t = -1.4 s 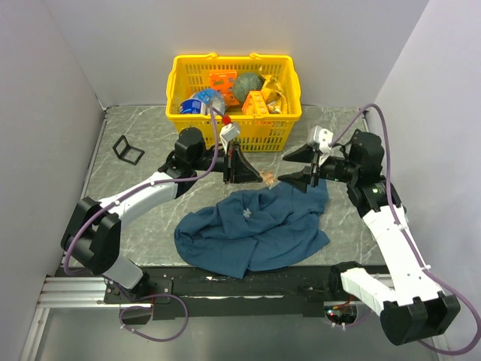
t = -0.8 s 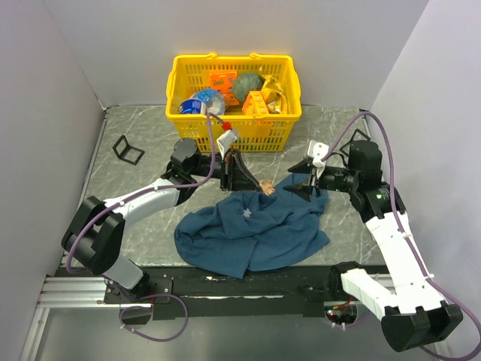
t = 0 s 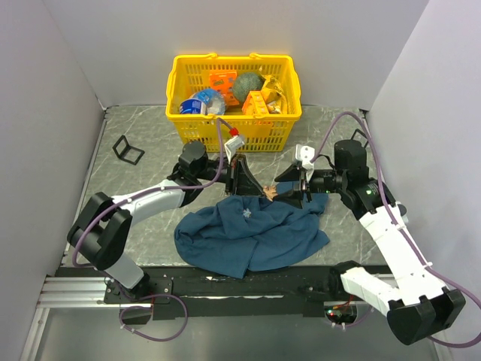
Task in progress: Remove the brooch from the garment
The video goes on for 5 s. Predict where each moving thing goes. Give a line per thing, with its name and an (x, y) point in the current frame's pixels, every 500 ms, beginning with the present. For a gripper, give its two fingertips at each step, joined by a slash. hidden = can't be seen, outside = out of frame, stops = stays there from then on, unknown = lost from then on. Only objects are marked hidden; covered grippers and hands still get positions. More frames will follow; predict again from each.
robot's right gripper: (272, 198)/(274, 180) (271, 198)/(273, 181) (269, 195)/(271, 181) (269, 194)/(271, 182) (269, 197)/(271, 183) (269, 197)/(271, 186) (270, 197)/(271, 187) stops

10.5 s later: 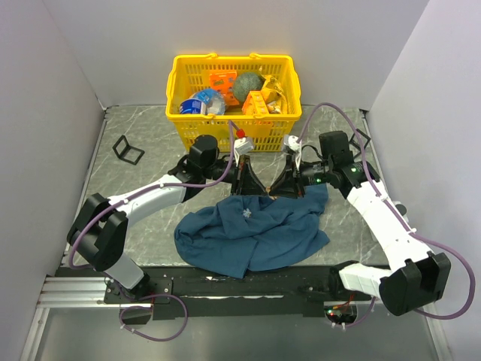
orange leaf brooch: (272, 193) (272, 190) (273, 190) (265, 178) hidden hidden hidden (129, 155) (129, 150) (131, 149) (133, 148)
robot's left gripper: (268, 194)/(268, 194) (268, 192)/(268, 192) (267, 191)/(267, 191) (258, 177)/(258, 177) (213, 170)/(213, 170) (150, 163)/(150, 163) (131, 163)/(131, 163) (127, 158)/(127, 158) (126, 155)/(126, 155) (128, 154)/(128, 154) (130, 152)/(130, 152)
robot's right gripper: (269, 192)/(270, 189) (269, 191)/(270, 187) (274, 198)/(278, 173) (288, 203)/(298, 174) (292, 202)/(306, 176) (293, 197)/(309, 173) (293, 197)/(309, 173) (300, 197)/(317, 176) (310, 197)/(329, 179) stops

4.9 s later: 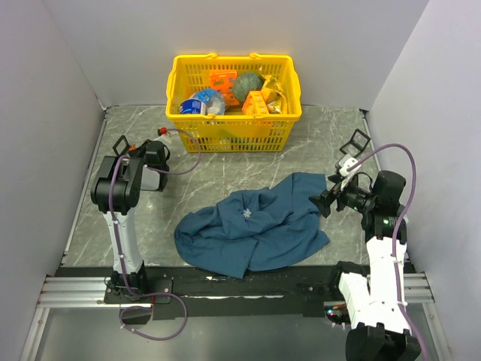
robot's left gripper: (130, 152)/(130, 152) (130, 152)/(130, 152) (130, 154)/(130, 154) (128, 155)/(128, 155) (127, 155)/(130, 156) (127, 155)/(130, 157) (127, 154)/(130, 155) (127, 151)/(130, 152) (128, 155)/(131, 157) (128, 155)/(132, 157) (127, 137)/(140, 143)

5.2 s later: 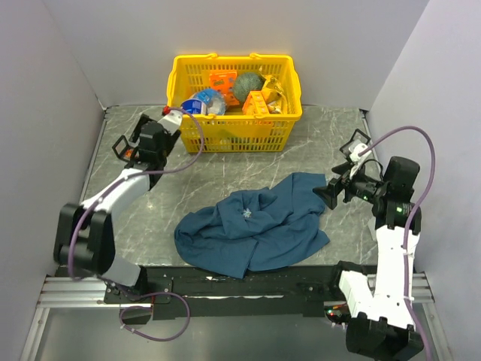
blue garment: (254, 227) (254, 227) (254, 227) (254, 227) (254, 227) (253, 221) (251, 221) (247, 216) (245, 206) (249, 207) (250, 210)
silver flower brooch: (247, 213) (247, 213) hidden hidden hidden hidden hidden hidden hidden hidden (255, 207)
robot's left gripper: (138, 129)/(159, 138) (179, 129)/(199, 148) (245, 193)/(245, 220) (261, 209)/(259, 233) (262, 219)/(262, 219) (234, 177)/(234, 177) (216, 180)/(216, 180) (209, 162)/(209, 162) (235, 142)/(235, 142) (250, 197)/(252, 215) (245, 182)/(250, 202)
robot's right gripper: (313, 188)/(331, 170) (298, 214)/(310, 188) (294, 221)/(306, 197) (308, 202)/(329, 183) (308, 201)/(330, 183) (304, 205)/(324, 185) (299, 211)/(316, 190) (298, 212)/(313, 191) (299, 205)/(317, 185) (301, 199)/(320, 179) (297, 201)/(315, 181)

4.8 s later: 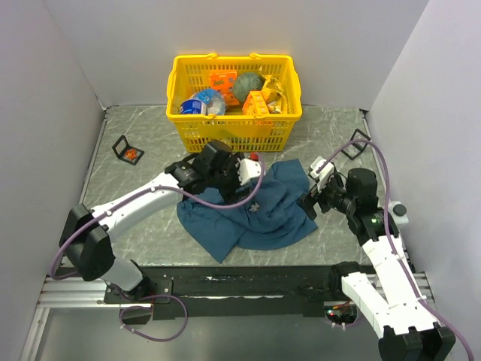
robot's left gripper: (240, 176)/(245, 197) (251, 193)/(254, 205) (237, 192)/(237, 192) (238, 190)/(242, 199) (253, 203)/(255, 212) (246, 201)/(249, 210) (245, 202)/(247, 210) (244, 208)/(247, 220) (248, 212)/(248, 212) (249, 203)/(249, 203) (247, 208)/(249, 217)

